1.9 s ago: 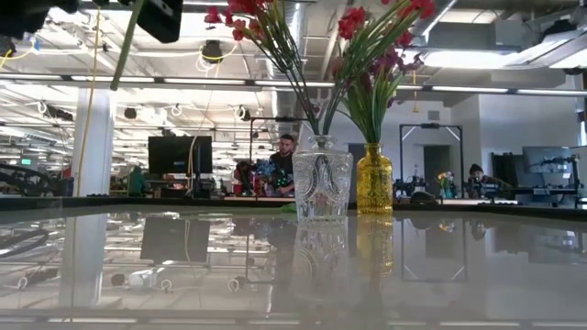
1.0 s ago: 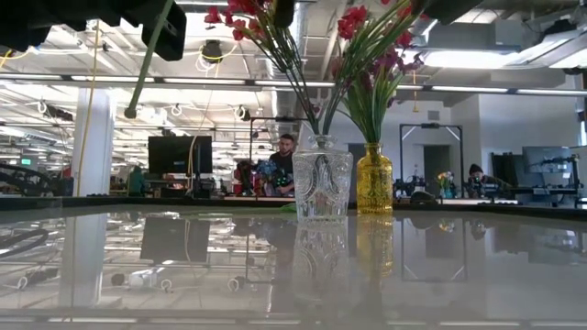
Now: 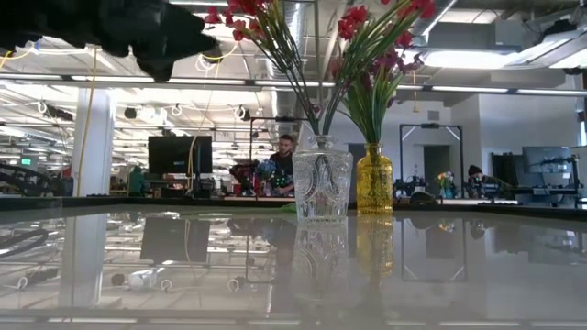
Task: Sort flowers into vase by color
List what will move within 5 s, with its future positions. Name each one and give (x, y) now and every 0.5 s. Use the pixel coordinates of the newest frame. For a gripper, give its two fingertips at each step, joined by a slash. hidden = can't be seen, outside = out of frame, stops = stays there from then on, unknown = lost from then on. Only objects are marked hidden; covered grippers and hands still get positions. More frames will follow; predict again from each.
red tulip with green leaves: (316, 14) (317, 18) (317, 18) (317, 20) (313, 30) (313, 44) (314, 55) (308, 57) stops
bunch of small red flowers: (360, 62) (360, 64) (360, 64) (361, 65) (366, 67) (367, 68) (367, 68) (369, 68) stops
robot's left gripper: (215, 39)/(205, 24) (212, 54)/(202, 42) (211, 60)/(201, 48) (211, 60)/(201, 48) (209, 67)/(199, 56) (208, 71)/(198, 60) (206, 95)/(199, 86) (205, 124)/(199, 120) (217, 159)/(216, 161) (264, 204)/(272, 206) (259, 232)/(260, 233)
robot's right gripper: outside (304, 11)/(305, 12) (302, 5)/(304, 6) (305, 5)/(306, 6) (300, 35)/(302, 36) (324, 67)/(326, 68) (320, 79)/(324, 80) (307, 74)/(326, 83) outside/(353, 16) outside outside

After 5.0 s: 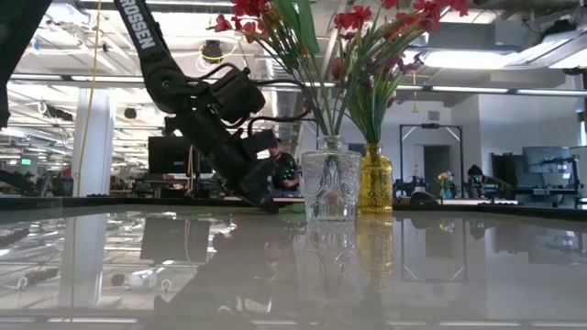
red tulip with green leaves: (295, 207) (246, 175) (180, 82) hidden (75, 11) (109, 12) (143, 13) (163, 14) hidden (344, 20) (347, 23)
robot's left gripper: (259, 232)/(260, 233) (214, 175)/(214, 175) (159, 86)/(159, 86) outside outside outside outside outside (233, 37)/(211, 14) (206, 90)/(187, 78) (208, 91)/(190, 80)

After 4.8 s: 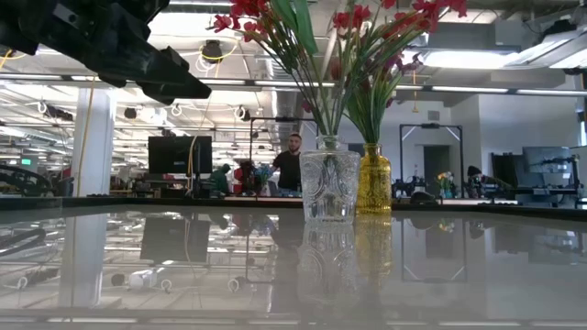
red tulip with green leaves: (306, 58) (307, 58) (308, 58) (309, 58) (316, 56) (323, 54) (331, 52) (338, 51) (338, 51) (332, 52) (321, 53)
red tulip with green leaves: (349, 23) (344, 23) (340, 23) (336, 23) (337, 23) (339, 23) (334, 25) (329, 29) (330, 38) (333, 45) (335, 50)
bunch of small red flowers: (288, 66) (289, 67) (289, 67) (290, 68) (297, 67) (303, 66) (299, 64) (298, 63) (321, 68) stops
bunch of small red flowers: (372, 68) (371, 68) (370, 69) (369, 70) (368, 70) (367, 70) (363, 71) (360, 72) (366, 72) (368, 70) (370, 69)
robot's left gripper: (208, 92)/(190, 81) (209, 91)/(191, 81) (209, 92)/(191, 82) (206, 98)/(188, 89) (205, 99)/(187, 89) (208, 101)/(191, 92) (230, 123)/(216, 115) (276, 139)/(277, 128) (301, 135)/(302, 123) (299, 141)/(299, 131) (291, 149)/(289, 143)
robot's right gripper: outside outside outside outside (318, 17)/(319, 18) outside outside outside (309, 25)/(310, 26) (306, 26)/(310, 31) outside

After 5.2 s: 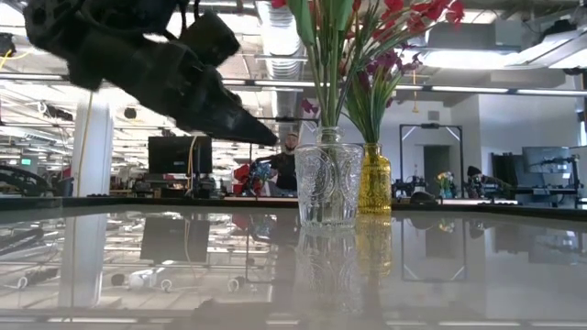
robot's left gripper: (279, 141)/(274, 136) (205, 84)/(190, 72) (191, 51)/(185, 39) (186, 64)/(178, 45) (170, 67)/(161, 51) (162, 82)/(162, 81) (155, 123)/(155, 123) (150, 135)/(150, 135) stops
robot's right gripper: outside outside (485, 67)/(484, 68) (455, 130)/(455, 130) (444, 142)/(444, 142) (434, 141)/(433, 142) (436, 150)/(436, 150) stops

